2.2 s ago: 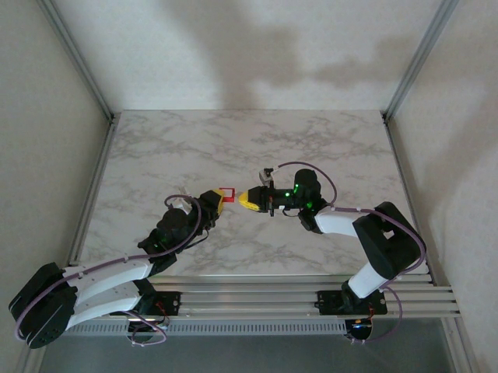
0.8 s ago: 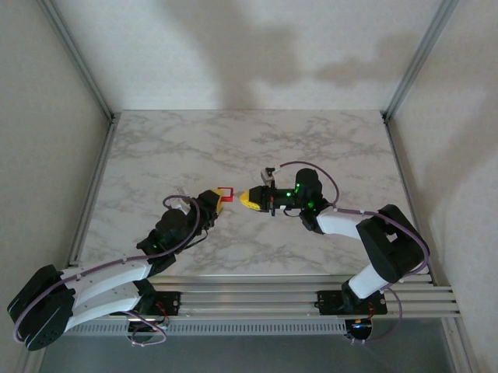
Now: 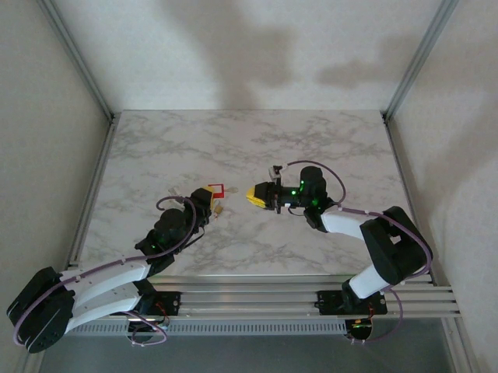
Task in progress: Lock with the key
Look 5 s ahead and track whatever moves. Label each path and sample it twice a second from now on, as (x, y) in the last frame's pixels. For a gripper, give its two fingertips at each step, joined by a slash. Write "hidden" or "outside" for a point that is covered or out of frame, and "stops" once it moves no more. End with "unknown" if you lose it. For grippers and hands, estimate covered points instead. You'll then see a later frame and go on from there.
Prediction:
robot's right gripper: (247, 195)/(247, 196) (240, 189)/(242, 197) (232, 191)/(234, 197) (231, 190)/(232, 193) (232, 192)/(232, 192) (232, 194)/(232, 194) (232, 196)/(233, 196) stops

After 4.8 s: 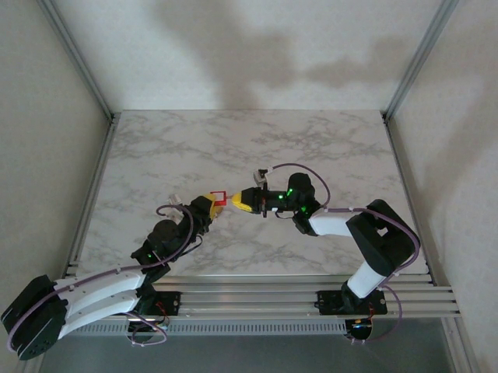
red padlock: (215, 198) (209, 194) (211, 195) (214, 196) (213, 199) (212, 201) (211, 203) (211, 204) (211, 203) (205, 198) (203, 194)
robot's left gripper: (213, 199)/(212, 195) (208, 194)/(207, 191) (210, 196)/(209, 192) (213, 196)/(212, 193) (213, 197)/(212, 194) (211, 198)/(210, 195) (209, 203)/(209, 200) (210, 204)/(209, 201) (210, 203)/(209, 200) (200, 196)/(199, 193) (199, 196)/(198, 193)
robot's right gripper: (234, 200)/(234, 200) (238, 190)/(238, 193) (234, 190)/(235, 196) (231, 196)/(232, 199) (230, 199)/(231, 201) (230, 200)/(230, 200) (230, 204)/(230, 204) (232, 205)/(232, 205) (232, 204)/(232, 204) (236, 199)/(237, 199) (244, 194)/(244, 194)

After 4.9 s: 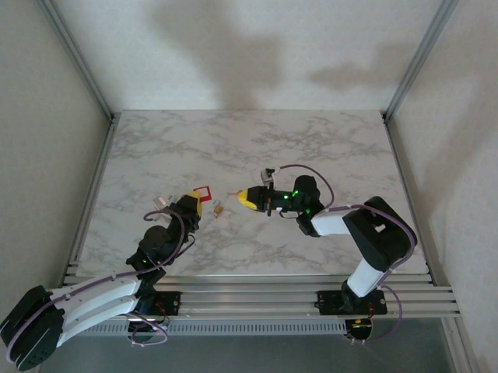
red padlock: (199, 195) (217, 189) (235, 184) (253, 180) (269, 185) (275, 191) (275, 196) (275, 195) (274, 192) (271, 188) (270, 187)
small metal key: (236, 194) (259, 195) (281, 197) (300, 198) stops
robot's left gripper: (198, 195)/(197, 193) (206, 193)/(207, 190) (227, 185)/(231, 183) (250, 177)/(254, 176) (266, 182)/(271, 181) (273, 188)/(277, 188) (273, 193)/(277, 193) (272, 192)/(277, 191) (268, 191)/(276, 190) (264, 186)/(273, 185) (257, 182)/(269, 180)
robot's right gripper: (239, 197)/(239, 197) (265, 190)/(265, 190) (290, 201)/(290, 201) (302, 204)/(302, 204) (304, 203)/(304, 204) (304, 204)/(304, 204) (304, 205)/(304, 205) (303, 204)/(304, 204) (303, 204)/(303, 204) (302, 205)/(302, 205) (298, 207)/(299, 207)

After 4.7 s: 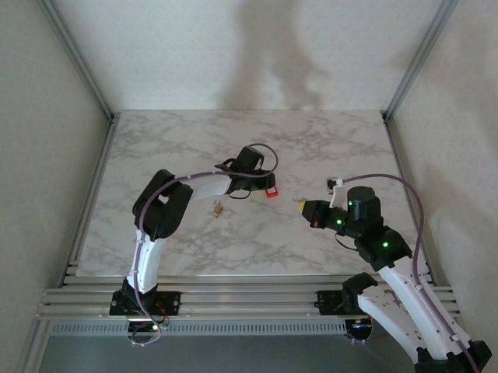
small metal key: (300, 200) (300, 199) (300, 197) (300, 196) (295, 190) (291, 190) (287, 189) (284, 188) (283, 187) (282, 186) hidden
robot's left gripper: (263, 183)/(272, 182) (245, 170)/(262, 168) (202, 181)/(228, 178) (178, 191)/(203, 185) (174, 193)/(199, 185) (172, 192)/(197, 184) (172, 192)/(196, 184) (172, 192)/(196, 184) (172, 192)/(196, 184) (171, 193)/(195, 184) (161, 196)/(184, 184)
robot's right gripper: (301, 205)/(301, 206) (297, 207)/(298, 207) (299, 201)/(299, 201) (298, 193)/(298, 193) (293, 190)/(293, 190) (287, 191)/(287, 192) (283, 185)/(283, 186) (281, 183)/(283, 187) (282, 184)/(288, 192) (286, 191)/(300, 204) (263, 196)/(288, 207)

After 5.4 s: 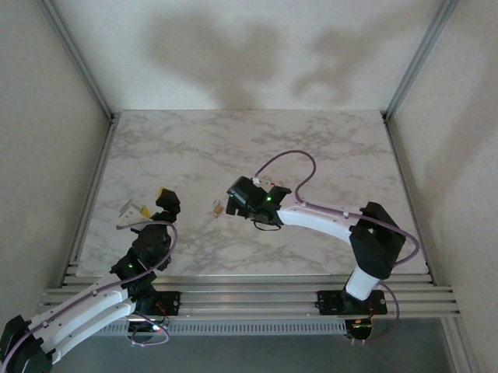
small brass padlock: (218, 209) (218, 209) (218, 209) (218, 209) (218, 210) (218, 212) (218, 213) (219, 213) (221, 214) (226, 215) (231, 217)
robot's right gripper: (235, 206)/(262, 213) (214, 208)/(237, 213) (211, 208)/(227, 211) (208, 211)/(222, 212) (213, 210)/(226, 211) (214, 209)/(225, 210) (216, 209)/(225, 210) (218, 209)/(225, 210) (218, 209)/(224, 210) (226, 213)/(231, 213) (232, 211)/(236, 210)

